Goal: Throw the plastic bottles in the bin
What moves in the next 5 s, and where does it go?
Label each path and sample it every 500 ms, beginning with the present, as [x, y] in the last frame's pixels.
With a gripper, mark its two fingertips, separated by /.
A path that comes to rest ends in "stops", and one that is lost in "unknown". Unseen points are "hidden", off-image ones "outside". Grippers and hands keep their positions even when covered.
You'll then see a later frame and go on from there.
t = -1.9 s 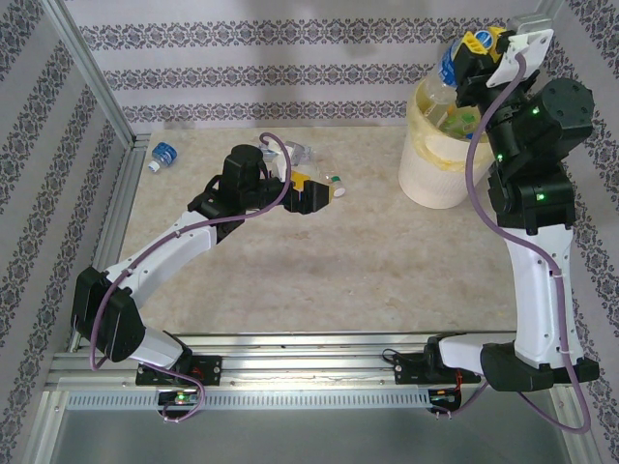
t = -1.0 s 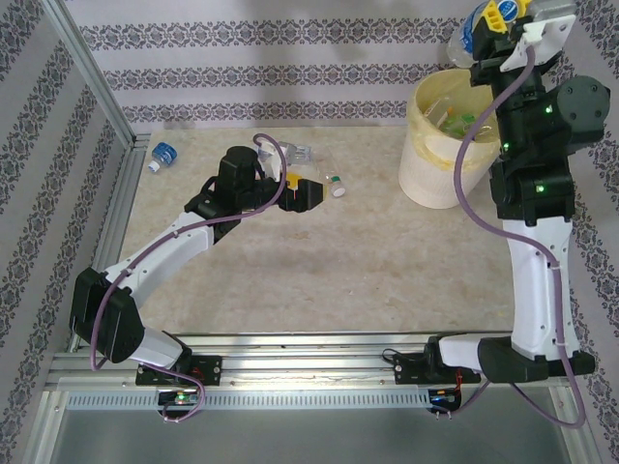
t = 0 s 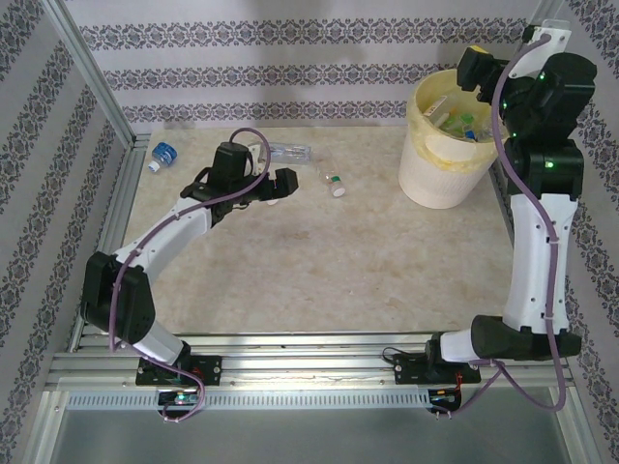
bottle with white and orange label: [260, 171] [260, 171] [260, 171] [260, 171] [259, 172] [259, 173] [258, 168] [272, 160] [306, 156] [330, 158] [332, 158]
clear bottle with pale label: [286, 154] [286, 154] [286, 154] [286, 154] [286, 154] [289, 142] stops
robot's left gripper: [265, 185]/[294, 181] [255, 194]/[284, 185] [253, 204]/[279, 195] [255, 205]/[279, 197] [257, 202]/[274, 198] [254, 205]/[265, 203] [249, 215]/[260, 213] [266, 197]/[277, 198] [298, 194]/[307, 199] [315, 198]/[324, 204] [316, 197]/[324, 204]
robot's right gripper: [475, 50]/[522, 57] [430, 73]/[474, 72] [416, 87]/[460, 82] [407, 98]/[451, 92] [408, 103]/[451, 95] [405, 106]/[448, 98] [404, 106]/[446, 99] [396, 107]/[436, 103] [364, 119]/[396, 118] [333, 133]/[360, 134] [333, 134]/[359, 136]

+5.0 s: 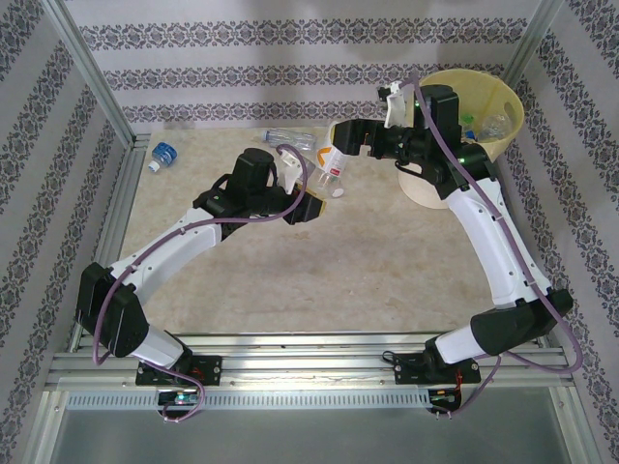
bottle with white and orange label: [332, 158] [338, 160] [343, 163] [347, 164] [381, 148] [443, 83] [487, 33] [467, 87] [458, 111] hidden hidden
robot's left gripper: [316, 197]/[324, 204] [321, 192]/[329, 200] [329, 199]/[336, 208] [322, 190]/[343, 213] [316, 181]/[339, 199] [308, 179]/[333, 194] [302, 179]/[327, 192] [294, 178]/[321, 189] [282, 180]/[310, 184] [276, 178]/[304, 181] [265, 165]/[294, 169]
robot's right gripper: [333, 134]/[359, 135] [336, 139]/[363, 142] [337, 140]/[357, 142] [340, 140]/[359, 143] [380, 117]/[403, 120] [458, 57]/[490, 61] [491, 8]/[531, 10] [482, 40]/[521, 52] [476, 42]/[519, 53] [418, 73]/[454, 82] [348, 124]/[378, 130]

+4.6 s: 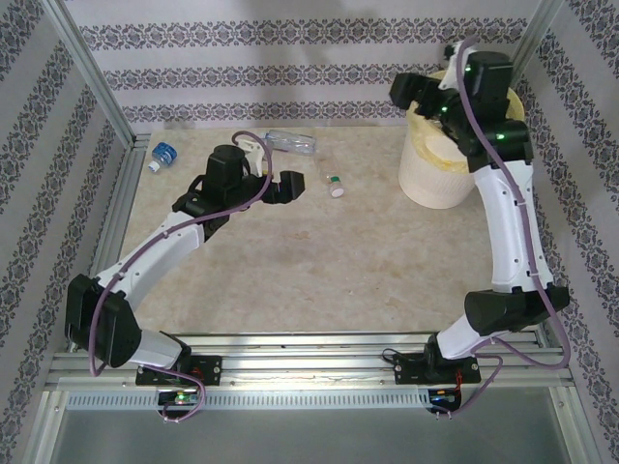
clear bottle with green neck band: [329, 176] [329, 176] [329, 176] [329, 176] [329, 176] [330, 176] [331, 174] [332, 152] [346, 111] [409, 58] [496, 45]
robot's left gripper: [274, 176]/[302, 179] [260, 160]/[290, 165] [245, 143]/[278, 149] [234, 147]/[269, 153] [228, 151]/[265, 156] [231, 152]/[267, 158] [238, 152]/[273, 158] [254, 158]/[286, 161] [260, 159]/[291, 162] [268, 160]/[296, 163] [271, 160]/[299, 164]
robot's right gripper: [399, 83]/[433, 92] [343, 131]/[372, 136] [328, 161]/[354, 164] [326, 179]/[349, 179] [327, 187]/[347, 185] [331, 190]/[341, 189] [334, 195]/[343, 194] [337, 177]/[345, 176] [344, 150]/[352, 149] [401, 101]/[412, 100] [479, 92]/[492, 93]

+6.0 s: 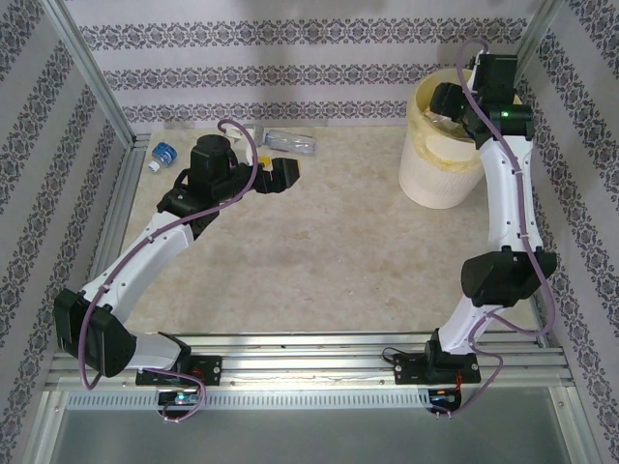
clear bottle with green neck band: [454, 106] [437, 100] stops
robot's left gripper: [270, 161]/[298, 164] [268, 164]/[297, 167] [265, 168]/[294, 170] [240, 167]/[271, 165] [195, 169]/[227, 162] [175, 162]/[208, 160] [150, 150]/[183, 151] [147, 158]/[179, 158] [141, 160]/[172, 160] [147, 160]/[177, 159] [155, 162]/[176, 161]
robot's right gripper: [442, 97]/[469, 106] [445, 88]/[476, 98] [429, 89]/[467, 100] [398, 98]/[435, 103] [363, 129]/[400, 129] [358, 151]/[394, 151] [347, 153]/[382, 153] [330, 152]/[364, 152] [324, 145]/[357, 145] [312, 140]/[345, 139] [307, 136]/[341, 135]

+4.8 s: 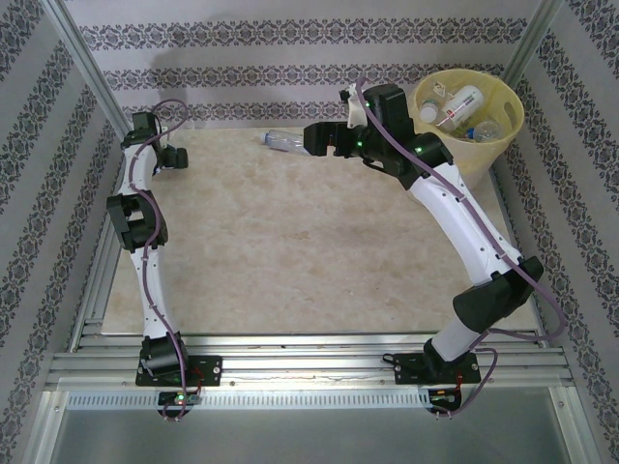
blue-label bottle with white cap: [167, 153] [171, 151] [180, 160] [213, 166] [252, 154] [284, 147] [299, 146] [308, 144] [317, 143] [328, 143] [422, 104]
robot's left gripper: [151, 163]/[179, 162] [160, 161]/[175, 161] [168, 174]/[182, 173] [205, 182]/[218, 183] [239, 162]/[251, 167] [275, 160]/[286, 166] [290, 156]/[299, 165] [298, 152]/[307, 161] [306, 153]/[314, 162] [308, 143]/[324, 160] [308, 123]/[324, 140]
robot's right gripper: [308, 136]/[341, 135] [306, 135]/[339, 134] [307, 133]/[340, 132] [306, 134]/[339, 133] [304, 129]/[336, 129] [300, 127]/[331, 131] [303, 129]/[333, 136] [307, 126]/[331, 134] [317, 125]/[332, 131] [330, 125]/[346, 129] [432, 95]/[455, 100]

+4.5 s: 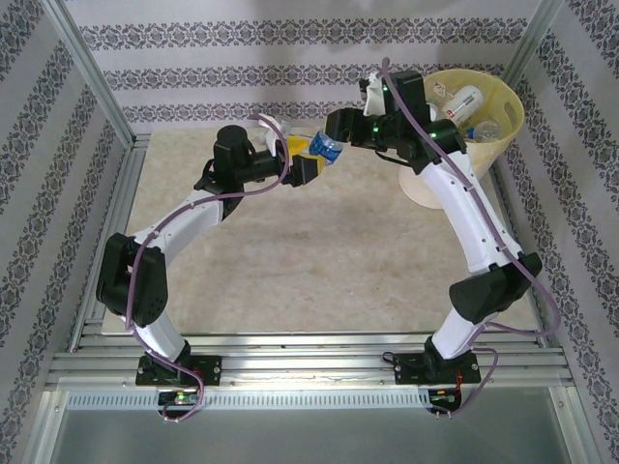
blue-label bottle with white cap: [328, 143] [422, 104] [496, 76] [489, 91] [477, 103] [462, 110] [462, 110] [462, 110] [462, 110] hidden hidden
robot's left gripper: [308, 144]/[324, 160] [308, 123]/[324, 140] [299, 121]/[318, 135] [296, 119]/[315, 132] [291, 123]/[312, 132] [281, 124]/[306, 125] [274, 135]/[300, 128] [267, 152]/[290, 136] [275, 134]/[289, 121] [284, 122]/[291, 112] [282, 122]/[288, 112]
robot's right gripper: [329, 125]/[346, 129] [430, 95]/[453, 100] [495, 60]/[526, 64] [505, 42]/[536, 47] [466, 102]/[497, 116] [478, 75]/[515, 91] [448, 85]/[484, 97] [433, 92]/[470, 102] [423, 106]/[459, 115] [419, 113]/[454, 121] [415, 121]/[449, 129]

